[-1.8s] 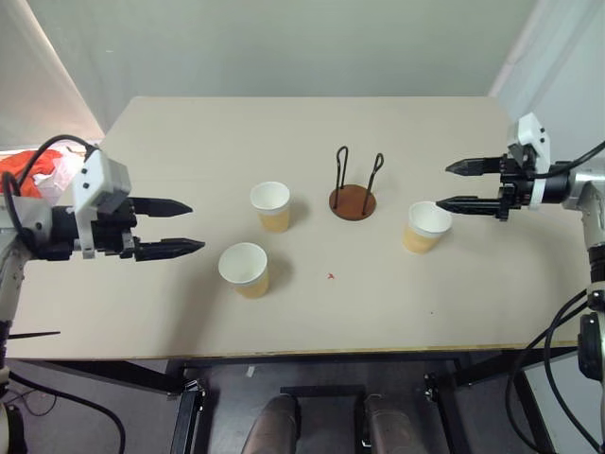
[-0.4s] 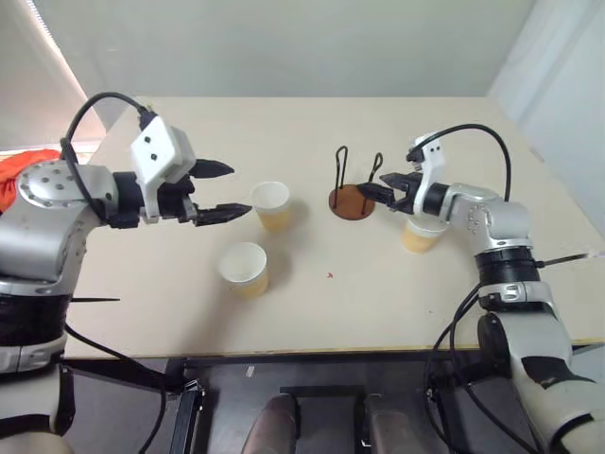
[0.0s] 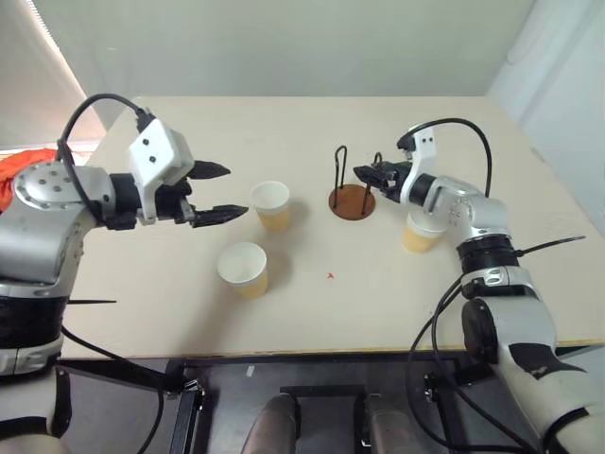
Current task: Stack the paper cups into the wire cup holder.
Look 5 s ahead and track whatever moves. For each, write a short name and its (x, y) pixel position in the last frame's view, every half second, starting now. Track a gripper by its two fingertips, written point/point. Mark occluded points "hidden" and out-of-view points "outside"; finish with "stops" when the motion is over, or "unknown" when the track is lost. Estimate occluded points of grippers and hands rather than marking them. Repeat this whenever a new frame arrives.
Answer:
wire cup holder with wooden base: (354, 189) (349, 192) (336, 245) (332, 263) stops
yellow and white paper cup: (426, 227) (426, 227) hidden (426, 227) (426, 227) (426, 227) (425, 229) (406, 230) (368, 243) (330, 255) (334, 255)
left gripper: (231, 172)/(249, 209) (230, 171)/(248, 209) (238, 196)/(247, 238) (257, 221)/(261, 263) (264, 210)/(266, 253) (265, 205)/(267, 250) (253, 208)/(258, 251) (234, 208)/(240, 253) (230, 216)/(233, 262) (227, 223)/(226, 270) (241, 233)/(239, 271)
right gripper: (368, 166)/(353, 169) (364, 172)/(359, 175) (356, 220)/(353, 224) (353, 244)/(349, 248) (398, 224)/(393, 257) (420, 219)/(416, 257) (423, 227)/(417, 247) (408, 223)/(404, 239) (369, 219)/(376, 246) (331, 216)/(348, 253) (349, 201)/(361, 249)

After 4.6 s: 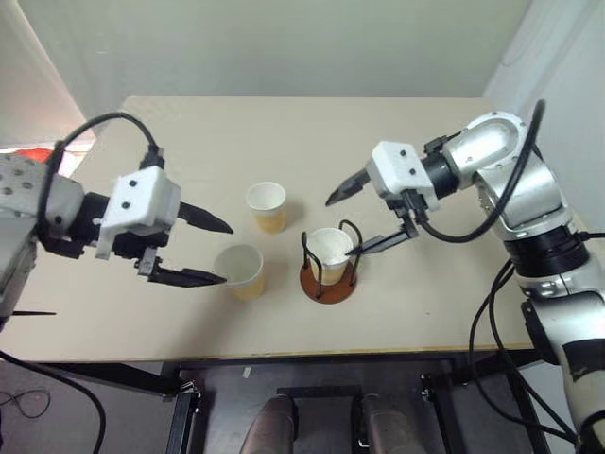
wire cup holder with wooden base: (331, 267) (336, 267) (340, 267) (342, 266) (344, 266) (349, 268) stops
yellow and white paper cup: (330, 255) (335, 255) (341, 255) (343, 254) (345, 254) (350, 257) (349, 257) (354, 258) stops
yellow and white paper cup: (240, 271) (249, 255) (258, 238) (291, 222) (340, 207) (349, 224) (351, 250) (356, 251) stops
yellow and white paper cup: (267, 207) (273, 206) (279, 204) (282, 204) (284, 205) (289, 206) (286, 205) (291, 206) (289, 205) (280, 202) (320, 210)
left gripper: (233, 232)/(228, 280) (243, 234)/(242, 269) (252, 235)/(255, 258) (284, 231)/(289, 247) (331, 216)/(333, 235) (345, 217)/(342, 236) (352, 177)/(340, 203) (295, 187)/(291, 208) (287, 201)/(285, 218) (279, 204)/(282, 215) (313, 214)/(316, 226)
right gripper: (325, 205)/(344, 254) (355, 201)/(366, 248) (384, 196)/(387, 241) (420, 198)/(415, 243) (453, 206)/(440, 252) (457, 205)/(441, 251) (442, 205)/(428, 251) (420, 205)/(407, 251) (423, 210)/(407, 258) (428, 209)/(410, 257) (451, 215)/(431, 261)

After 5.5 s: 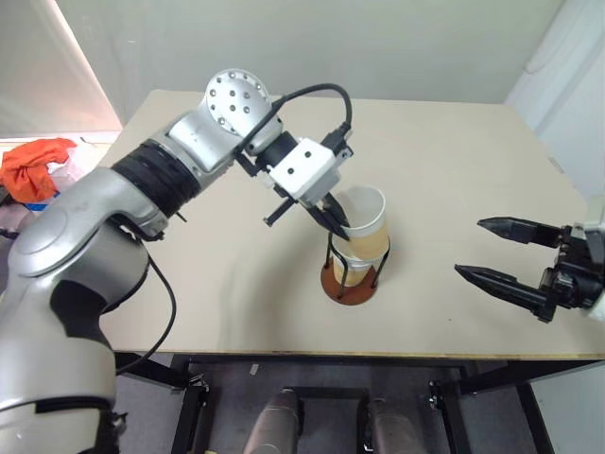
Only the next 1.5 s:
yellow and white paper cup: (361, 221) (355, 223) (358, 238) (352, 248)
left gripper: (349, 227)/(350, 240) (343, 227)/(342, 241) (326, 229)/(315, 248) (264, 221)/(261, 257)
right gripper: (476, 222)/(454, 267) (474, 222)/(451, 266) (463, 213)/(446, 254) (441, 192)/(437, 226)

